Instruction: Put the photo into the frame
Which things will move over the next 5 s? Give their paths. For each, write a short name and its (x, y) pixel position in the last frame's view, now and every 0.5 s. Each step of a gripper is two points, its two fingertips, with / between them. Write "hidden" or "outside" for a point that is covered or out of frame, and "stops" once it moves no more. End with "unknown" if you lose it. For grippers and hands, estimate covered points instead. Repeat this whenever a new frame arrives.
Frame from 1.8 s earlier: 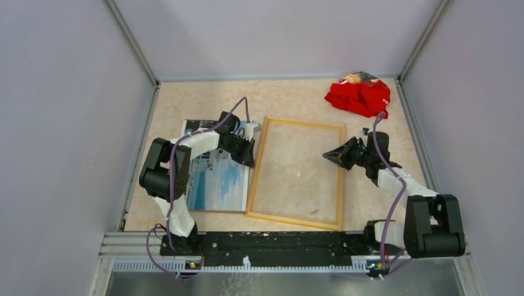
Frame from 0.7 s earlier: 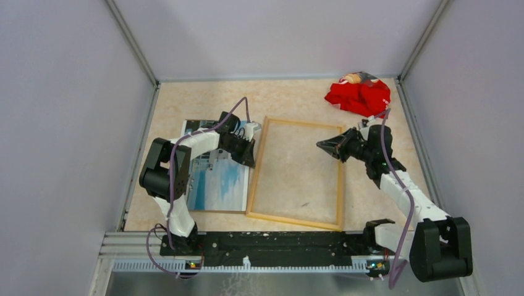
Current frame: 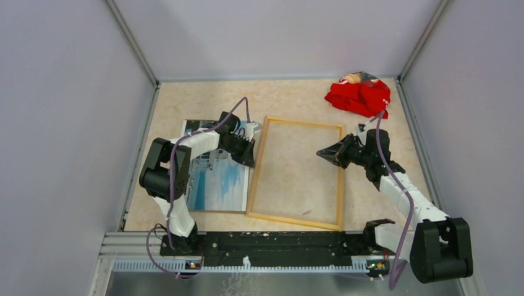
robot's right gripper: (317, 152)/(317, 152) (321, 160)/(321, 160) (324, 161)/(325, 161) (325, 160)/(325, 160) (325, 155)/(325, 155) (324, 147)/(324, 147) (321, 146)/(321, 146) (323, 150)/(323, 150) (325, 157)/(325, 157) (325, 158)/(325, 158) (318, 145)/(318, 145)

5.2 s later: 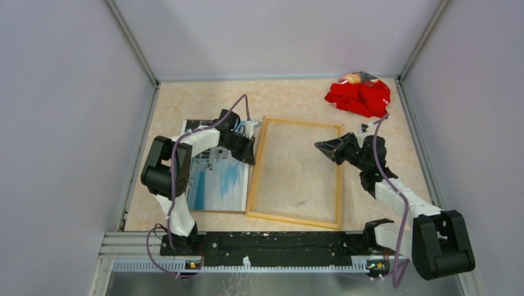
clear glazing sheet: (292, 164) (292, 164) (291, 164) (288, 161) (287, 159) (284, 156) (283, 156) (283, 156) (283, 157) (285, 159) (287, 161)
robot's right gripper: (316, 144)/(316, 144) (313, 142)/(313, 142) (311, 142)/(311, 142) (306, 137)/(306, 137) (304, 133)/(304, 133) (299, 127)/(299, 127) (299, 125)/(299, 125) (296, 124)/(296, 124) (300, 127)/(300, 127) (307, 134)/(307, 134) (309, 136)/(309, 136)

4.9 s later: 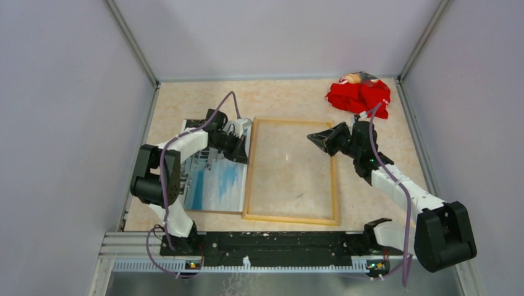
robot's right gripper: (309, 135)/(309, 135) (313, 137)/(313, 137) (316, 147)/(316, 147) (316, 150)/(316, 151) (316, 154)/(316, 155) (316, 158)/(316, 158) (316, 160)/(316, 160) (315, 157)/(315, 157) (318, 160)/(318, 160) stops

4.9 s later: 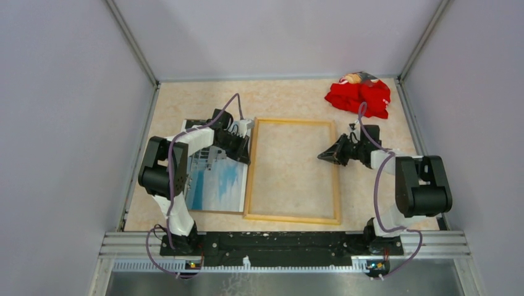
robot's right gripper: (319, 156)/(319, 156) (319, 154)/(319, 154) (317, 146)/(317, 146) (315, 144)/(315, 144) (315, 144)/(315, 144) (315, 146)/(315, 146) (314, 144)/(314, 144) (311, 141)/(311, 141) (312, 146)/(313, 147) (315, 150)/(315, 150) (316, 151)/(316, 151)

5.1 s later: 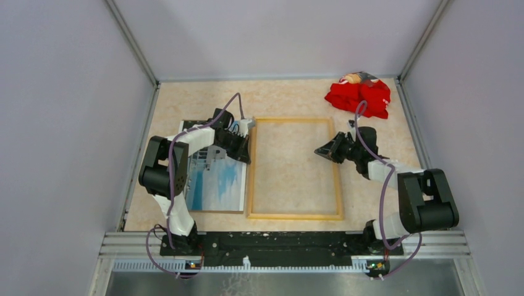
robot's left gripper: (251, 162)/(251, 162) (251, 163)/(251, 163) (251, 162)/(251, 162) (251, 162)/(251, 162) (251, 162)/(251, 162) (255, 161)/(255, 161) (230, 140)/(234, 141) (166, 151)/(172, 152) (163, 156)/(168, 157) (170, 158)/(174, 159) (170, 158)/(174, 159)
robot's right gripper: (315, 151)/(316, 151) (313, 150)/(321, 156) (317, 153)/(328, 158) (321, 152)/(334, 158) (325, 152)/(338, 157) (326, 147)/(340, 153) (288, 148)/(303, 150) (235, 150)/(249, 150) (235, 156)/(249, 157) stops

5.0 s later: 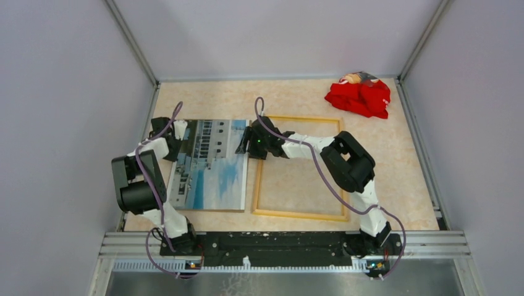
photo of building and blue sky: (210, 164) (210, 165) (209, 165) (209, 165) (209, 165) (209, 165) (209, 165) (208, 166) (206, 165) (211, 159) (279, 117)
robot's left gripper: (170, 158)/(174, 159) (173, 157)/(176, 159) (190, 153)/(193, 155) (182, 142)/(186, 144) (177, 154)/(181, 156) (187, 152)/(190, 154) (187, 152)/(190, 154) (187, 153)/(190, 154) (187, 153)/(190, 154) (179, 150)/(190, 154) (175, 141)/(190, 146)
robot's right gripper: (236, 153)/(248, 157) (237, 154)/(249, 157) (235, 154)/(246, 158) (237, 152)/(249, 156) (238, 145)/(251, 148) (237, 145)/(250, 147) (234, 147)/(247, 149) (232, 146)/(245, 148) (231, 148)/(240, 151) (235, 146)/(236, 146) (303, 100)/(303, 100)

